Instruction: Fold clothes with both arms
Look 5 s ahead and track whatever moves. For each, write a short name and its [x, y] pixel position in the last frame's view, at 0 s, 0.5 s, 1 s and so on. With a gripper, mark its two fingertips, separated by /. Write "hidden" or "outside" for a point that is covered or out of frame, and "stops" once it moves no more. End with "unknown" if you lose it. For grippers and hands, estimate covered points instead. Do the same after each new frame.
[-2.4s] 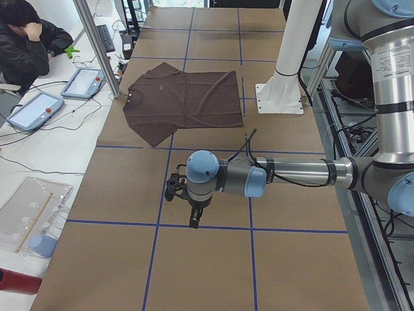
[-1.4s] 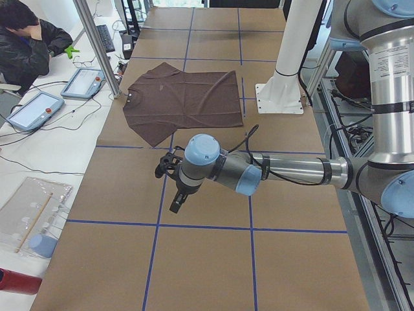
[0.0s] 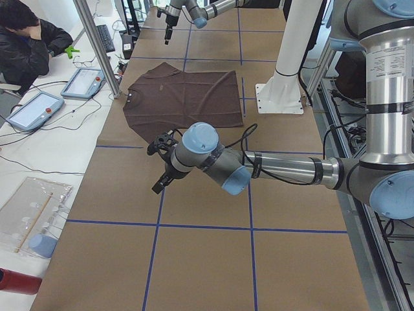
robot's left gripper: [157, 189]/[173, 173] [157, 189]/[174, 173] [157, 189]/[173, 173] [157, 189]/[173, 172] [157, 189]/[174, 173] [157, 189]/[174, 173] [157, 190]/[174, 174] [157, 191]/[174, 174] [156, 187]/[172, 171] [150, 166]/[165, 151] [144, 149]/[152, 133]
robot's right gripper: [167, 44]/[166, 39] [165, 57]/[165, 53] [165, 62]/[166, 58] [165, 65]/[165, 61] [165, 65]/[165, 62] [164, 63]/[164, 63] [159, 65]/[159, 65] [162, 77]/[162, 76] [161, 79]/[163, 72] [161, 58]/[162, 51] [169, 29]/[167, 23]

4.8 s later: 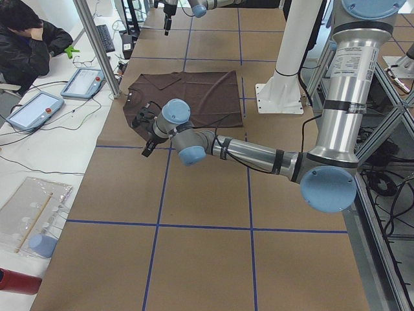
robot's left gripper: [145, 153]/[155, 137] [144, 144]/[147, 133] [145, 144]/[146, 137] [148, 146]/[149, 139] [151, 146]/[152, 139] [153, 147]/[154, 140] [153, 147]/[154, 141] [153, 140]/[153, 140] [151, 124]/[151, 124] [158, 110]/[158, 109] [161, 110]/[161, 102]
robot's right gripper: [166, 35]/[165, 30] [172, 23]/[170, 18] stops

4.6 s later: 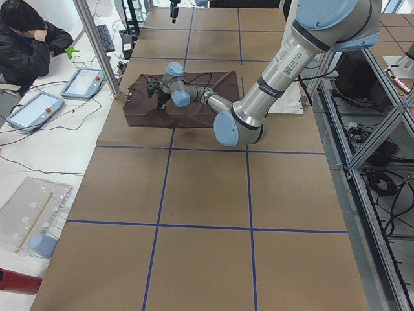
robot's left gripper: [158, 110]/[158, 109] [162, 109]/[162, 99] [181, 106]/[182, 93] [212, 112]/[211, 98] [234, 122]/[232, 111] [237, 125]/[236, 118] [239, 126]/[238, 119] [240, 127]/[239, 121] [240, 125]/[240, 123] [240, 123]/[240, 122] [239, 121]/[239, 121]
robot's right gripper: [174, 24]/[172, 18] [174, 25]/[172, 20] [184, 40]/[185, 35] [212, 53]/[213, 49] [225, 54]/[225, 50] [225, 57]/[225, 52] [225, 57]/[225, 52] [225, 57]/[225, 52] [225, 57]/[225, 52] [225, 58]/[226, 54] [225, 65]/[226, 61]

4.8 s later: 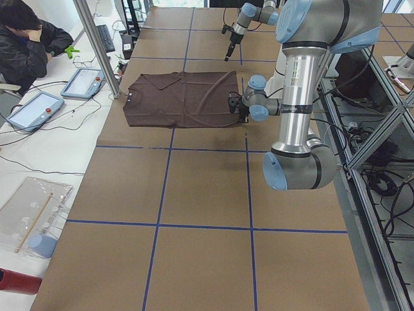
dark brown t-shirt: [183, 100] [183, 100] [183, 100] [183, 100] [183, 100] [184, 99] [187, 98] [195, 98] [200, 98] [191, 100] [187, 101]
robot's left gripper: [239, 122]/[239, 121] [238, 119]/[238, 119] [238, 119]/[238, 118] [237, 119]/[237, 118] [237, 119]/[237, 118] [237, 119]/[237, 118] [241, 108]/[241, 108] [255, 86]/[255, 85] [228, 86]/[228, 85] [197, 90]/[197, 90] [178, 103]/[178, 102]
robot's right gripper: [226, 61]/[227, 57] [224, 71]/[225, 67] [226, 72]/[227, 68] [230, 73]/[231, 69] [232, 74]/[232, 70] [232, 72]/[232, 72] [237, 61]/[237, 61] [244, 45]/[244, 44] [230, 42]/[230, 42] [202, 43]/[202, 43] [184, 54]/[184, 54]

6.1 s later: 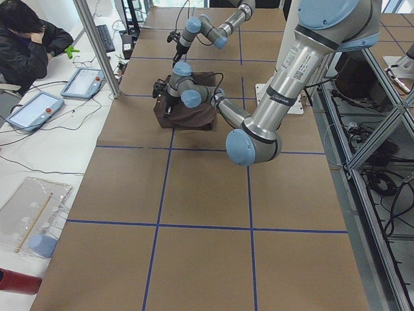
dark brown t-shirt: [186, 102] [186, 102] [186, 102] [186, 102] [186, 102] [186, 102] [186, 102] [186, 102] [182, 107] [178, 112] [173, 115]
robot's left gripper: [166, 117]/[166, 117] [165, 119]/[166, 119] [166, 119]/[168, 113] [184, 119]/[187, 106] [203, 126]/[204, 116] [206, 130]/[206, 122] [208, 128]/[208, 121] [209, 127]/[209, 123] [208, 127]/[208, 126] [176, 132]/[176, 131] [141, 133]/[141, 132]
robot's right gripper: [174, 65]/[175, 65] [174, 66]/[175, 65] [173, 68]/[176, 63] [175, 65]/[178, 58] stops

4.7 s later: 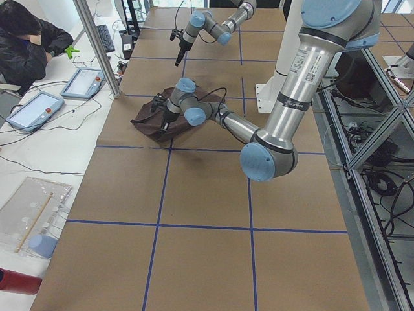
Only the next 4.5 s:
dark brown t-shirt: [176, 114] [171, 115] [166, 116] [162, 117] stops
robot's left gripper: [161, 133]/[161, 133] [132, 133]/[132, 133] [133, 131]/[137, 123] [141, 129]/[148, 116] stops
robot's right gripper: [176, 66]/[179, 58] [176, 65]/[180, 58] [176, 69]/[180, 62] [174, 82]/[178, 78] [177, 89]/[180, 86] [179, 91]/[181, 87] [179, 91]/[181, 87] stops

